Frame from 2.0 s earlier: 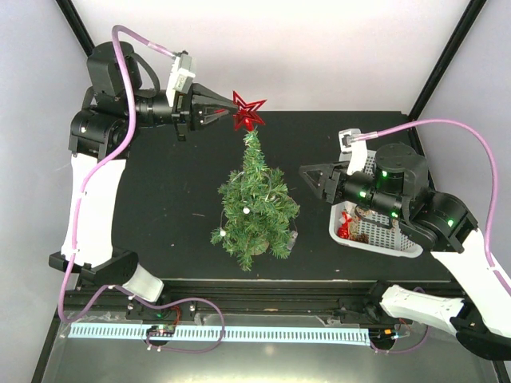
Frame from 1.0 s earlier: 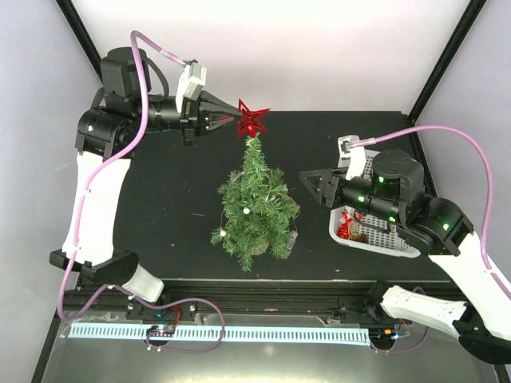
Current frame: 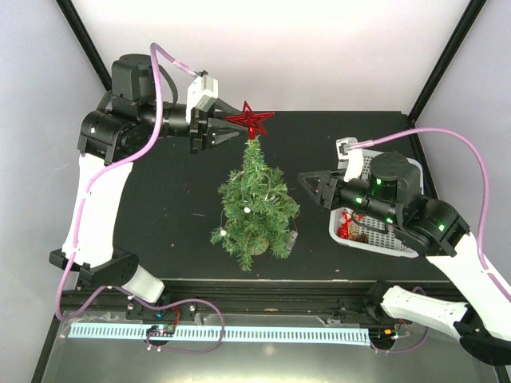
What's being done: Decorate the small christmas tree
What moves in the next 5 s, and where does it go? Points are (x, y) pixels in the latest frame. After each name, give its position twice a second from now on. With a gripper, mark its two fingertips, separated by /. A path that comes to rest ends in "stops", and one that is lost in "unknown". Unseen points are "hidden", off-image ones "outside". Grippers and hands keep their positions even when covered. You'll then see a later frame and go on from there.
robot's left gripper: (245, 119)/(246, 131) (244, 113)/(247, 136) (232, 104)/(239, 132) (214, 99)/(219, 113) (216, 94)/(221, 106) (219, 91)/(222, 103) (225, 97)/(228, 109) (228, 99)/(231, 111) (227, 97)/(231, 110) (225, 94)/(231, 110) (188, 86)/(202, 103)
robot's right gripper: (299, 177)/(309, 176) (298, 177)/(310, 175) (302, 165)/(316, 164) (293, 109)/(308, 110) (271, 104)/(287, 107) (270, 105)/(286, 107) (267, 105)/(283, 107) (264, 107)/(280, 110) (263, 108)/(280, 110) (272, 104)/(289, 107) (315, 110)/(336, 116)

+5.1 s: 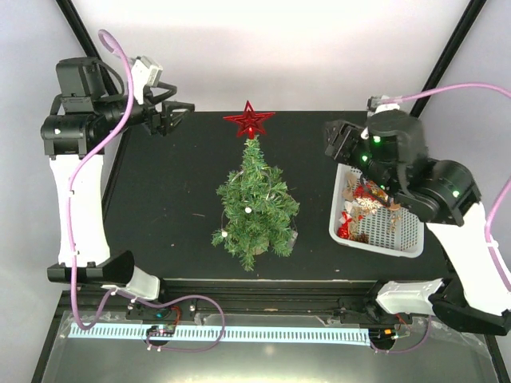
robot's left gripper: (176, 91)/(193, 108) (153, 117)/(176, 131) (162, 137)/(182, 150) (164, 141)/(183, 152) (167, 139)/(184, 148) (170, 141)/(186, 147) stops
robot's right gripper: (326, 126)/(348, 135) (358, 179)/(376, 191) (362, 187)/(372, 198) (382, 181)/(390, 195) (382, 176)/(387, 184) (364, 177)/(371, 184) (367, 174)/(375, 179) (362, 180)/(370, 185) (358, 187)/(365, 190) (361, 189)/(363, 190) (370, 186)/(371, 186)

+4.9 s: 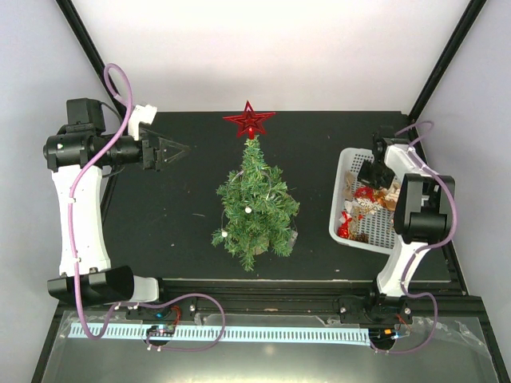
red berry sprig: (365, 190) hidden hidden (308, 176) (282, 173) (270, 180) stops
robot's left gripper: (172, 143)/(188, 150) (173, 143)/(188, 150) (175, 143)/(190, 152) (176, 147)/(191, 156) (175, 150)/(191, 160) stops
robot's right gripper: (369, 187)/(369, 187) (378, 186)/(378, 186) (347, 183)/(347, 183) (316, 175)/(317, 176) (282, 169)/(283, 169) (269, 180)/(270, 180) (267, 180)/(274, 179) (272, 172)/(279, 172) (269, 184)/(272, 184) (273, 180)/(276, 180) (285, 172)/(289, 171)

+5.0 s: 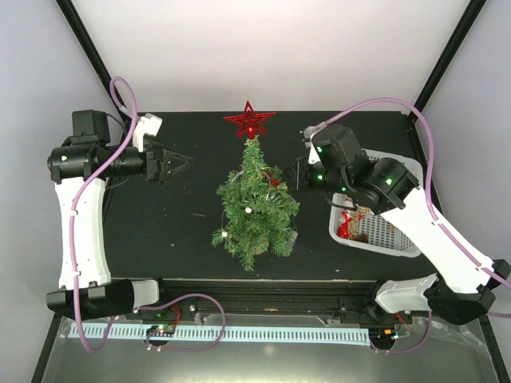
gold berry sprig: (366, 210) (366, 210) (366, 210) (366, 210) (363, 209) (365, 204) (369, 197) (367, 191) (335, 189) (284, 210) (278, 211)
robot's left gripper: (176, 154)/(192, 162) (172, 154)/(190, 163) (174, 154)/(192, 161) (175, 154)/(193, 161) (175, 153)/(193, 160) (175, 153)/(193, 160) (176, 154)/(193, 161) (177, 155)/(194, 162) (180, 157)/(197, 166) (182, 164)/(199, 173) (182, 166)/(199, 176)
robot's right gripper: (287, 171)/(292, 171) (346, 196)/(357, 202) (355, 193)/(366, 202) (357, 207)/(368, 216) (363, 209)/(372, 220) (368, 205)/(370, 207) (371, 203)/(371, 203) (375, 194)/(375, 194) (333, 194)/(333, 194) (281, 219)/(281, 219) (278, 219)/(279, 219)

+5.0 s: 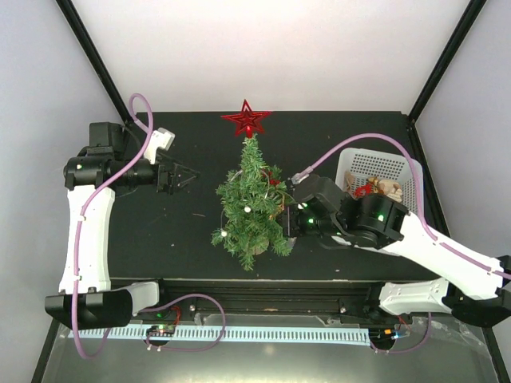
gold berry sprig: (278, 211) (276, 219) hidden (265, 222) stops
gold lettering ornament: hidden hidden hidden hidden hidden (355, 223) (355, 223) (356, 223) (359, 221) hidden (363, 185)
robot's left gripper: (182, 166)/(199, 176) (182, 168)/(199, 178) (182, 168)/(199, 177) (183, 168)/(200, 178) (182, 168)/(199, 177) (182, 165)/(199, 174) (183, 165)/(200, 173) (183, 165)/(200, 173) (181, 158)/(198, 168) (172, 147)/(192, 163) (154, 129)/(179, 168)
robot's right gripper: (278, 220)/(278, 219) (274, 221)/(275, 221) (267, 220)/(276, 220) (279, 219)/(291, 218) (328, 214)/(340, 217) (349, 209)/(362, 217) (340, 211)/(354, 219) (348, 220)/(359, 226) (360, 221)/(360, 221) (369, 217)/(369, 217) (361, 186)/(361, 186)

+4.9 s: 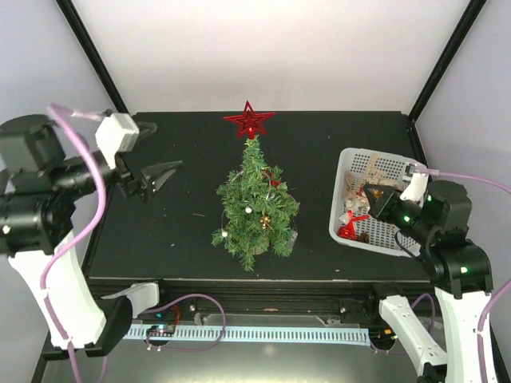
gold lettering ornament: (366, 183) (349, 200) (344, 185) (350, 152) (343, 100) (338, 126) (315, 170) (290, 178) (289, 209) (278, 243) (247, 257)
robot's left gripper: (156, 128)/(180, 163) (177, 173)/(180, 219) (185, 143)/(180, 179) (174, 137)/(170, 194) (129, 94)/(157, 156) (140, 115)/(174, 142) (158, 136)/(187, 162) (171, 152)/(196, 179) (171, 154)/(196, 183) (177, 185)/(194, 221) (198, 211)/(202, 240)
robot's right gripper: (365, 186)/(365, 186) (351, 203)/(351, 203) (352, 184)/(352, 184) (353, 158)/(353, 158) (344, 95)/(344, 95) (337, 132)/(337, 132) (314, 176)/(314, 176) (291, 183)/(291, 183) (292, 209)/(292, 209) (291, 249)/(291, 249) (235, 262)/(235, 262)

